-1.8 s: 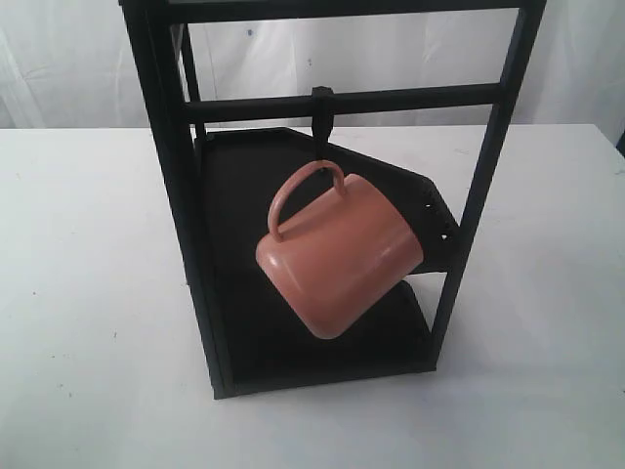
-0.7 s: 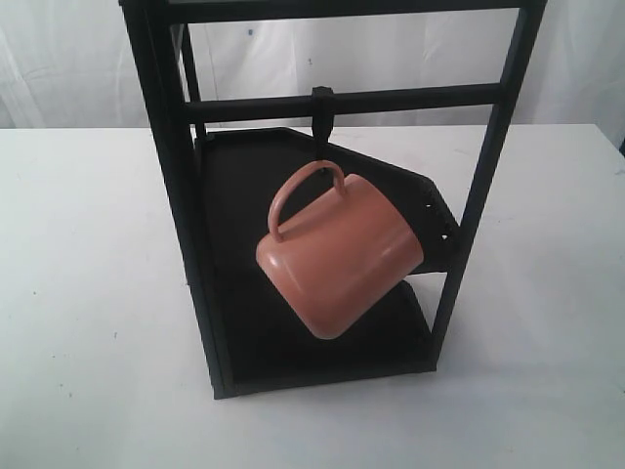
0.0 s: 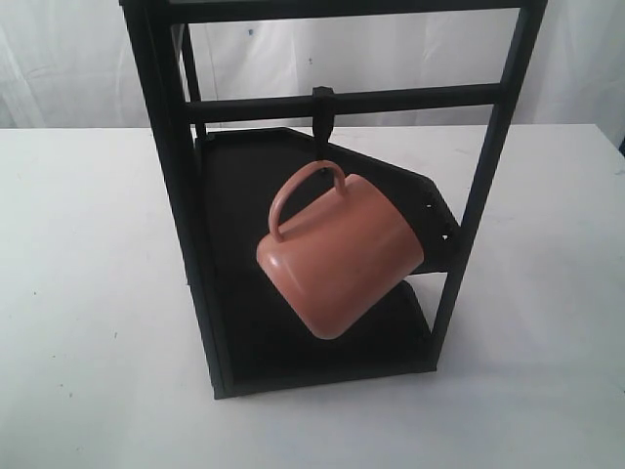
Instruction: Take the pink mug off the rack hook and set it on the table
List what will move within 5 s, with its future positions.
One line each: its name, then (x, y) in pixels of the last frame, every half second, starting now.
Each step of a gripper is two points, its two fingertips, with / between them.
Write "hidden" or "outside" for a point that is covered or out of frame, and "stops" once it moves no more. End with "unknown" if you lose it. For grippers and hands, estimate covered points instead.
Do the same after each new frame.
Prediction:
pink mug: (338, 251) (338, 251) (338, 251) (338, 251) (338, 251) (338, 251) (338, 251) (333, 254) (326, 256) (328, 254) (330, 251)
robot's right gripper: outside (530, 383)/(533, 382) (442, 388)/(444, 386) (398, 365)/(399, 360) (418, 227)/(420, 224) (424, 227)/(438, 205) (403, 242)/(439, 198) (357, 283)/(385, 237) (350, 293)/(370, 255) (359, 282)/(362, 276) (358, 285)/(360, 282)

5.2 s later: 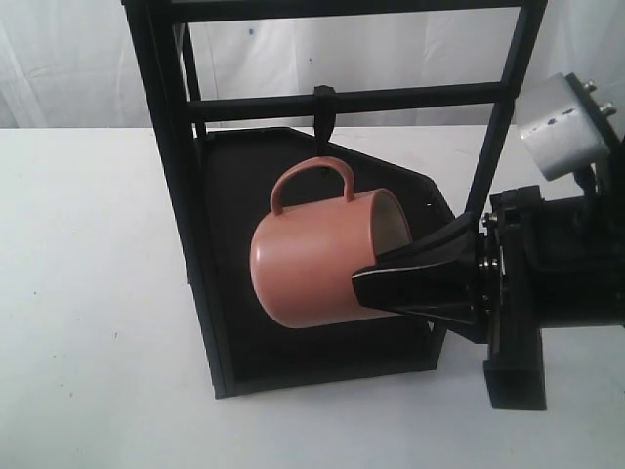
pink mug: (330, 251) (324, 246) (322, 261) (430, 251) (483, 244) (436, 300) (367, 370) (276, 439) (187, 428) (171, 395) (164, 398)
robot's right gripper: (357, 286)/(359, 282) (363, 301)/(364, 295) (372, 318)/(373, 311) (457, 293)/(459, 288) (497, 330)/(499, 325) (563, 227)/(567, 225) (425, 334)/(429, 331) outside outside (129, 422)/(133, 418) (129, 432)/(133, 428)

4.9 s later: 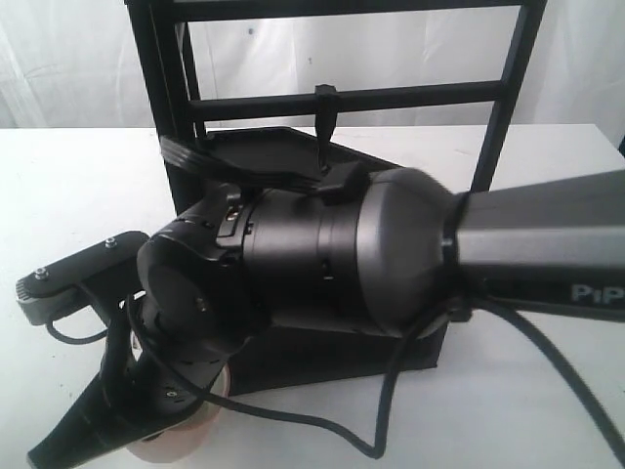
robot's right gripper: (126, 426)/(130, 422) (111, 432)/(135, 413) (106, 430)/(132, 410) (156, 424)/(168, 413) outside (600, 435)/(600, 435) outside outside outside outside outside

